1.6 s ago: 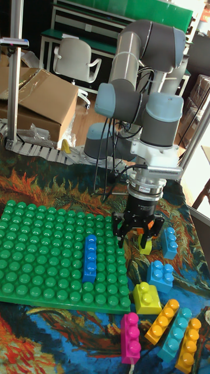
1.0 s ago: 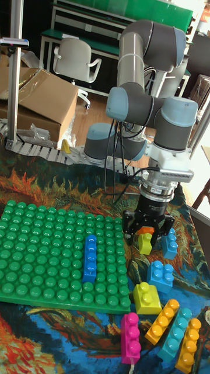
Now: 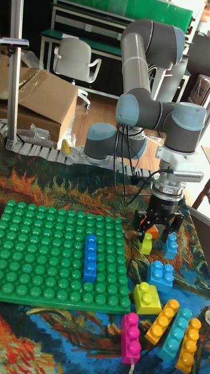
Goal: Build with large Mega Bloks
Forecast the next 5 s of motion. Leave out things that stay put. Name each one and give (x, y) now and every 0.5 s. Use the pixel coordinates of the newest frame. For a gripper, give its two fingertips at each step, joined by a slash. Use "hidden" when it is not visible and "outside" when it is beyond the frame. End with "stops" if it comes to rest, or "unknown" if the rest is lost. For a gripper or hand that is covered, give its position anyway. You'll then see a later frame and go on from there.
small lime green curved block: (145, 244) (145, 244) (145, 244) (145, 244) (146, 244) (146, 243) (145, 243) (144, 243) (146, 237) (149, 229) (151, 223)
black two-finger gripper: (141, 242)/(164, 243) (139, 241)/(162, 242) (138, 241)/(160, 242) (136, 240)/(158, 242) (138, 245)/(156, 246) (139, 248)/(155, 249) (139, 248)/(153, 249) (139, 248)/(151, 249) (141, 242)/(153, 243) (144, 234)/(156, 236) (146, 229)/(158, 230)

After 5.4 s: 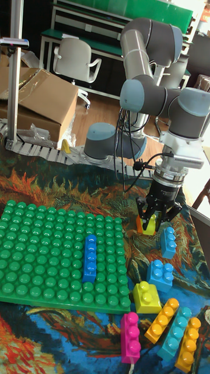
small lime green curved block: (149, 224) (139, 224) (129, 224) (119, 224) (108, 229) (97, 235) (94, 236) stops
black two-finger gripper: (144, 230)/(157, 231) (134, 230)/(146, 231) (123, 230)/(136, 231) (113, 229)/(126, 231) (101, 236)/(115, 237) (90, 242)/(104, 243) (87, 243)/(101, 244) stops

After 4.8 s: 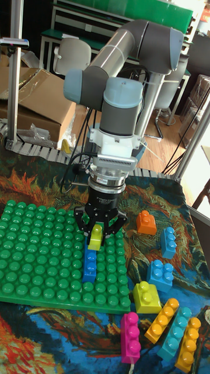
small lime green curved block: (95, 238) (94, 237) (93, 237) (93, 238) (93, 239) (92, 241) stops
black two-finger gripper: (88, 245)/(102, 246) (86, 244)/(100, 245) (86, 244)/(100, 245) (86, 245)/(100, 246) (86, 246)/(99, 247) (85, 248)/(99, 249) (84, 247)/(99, 248) (83, 244)/(100, 244) (82, 240)/(100, 240) (82, 237)/(97, 237) (84, 233)/(87, 234)

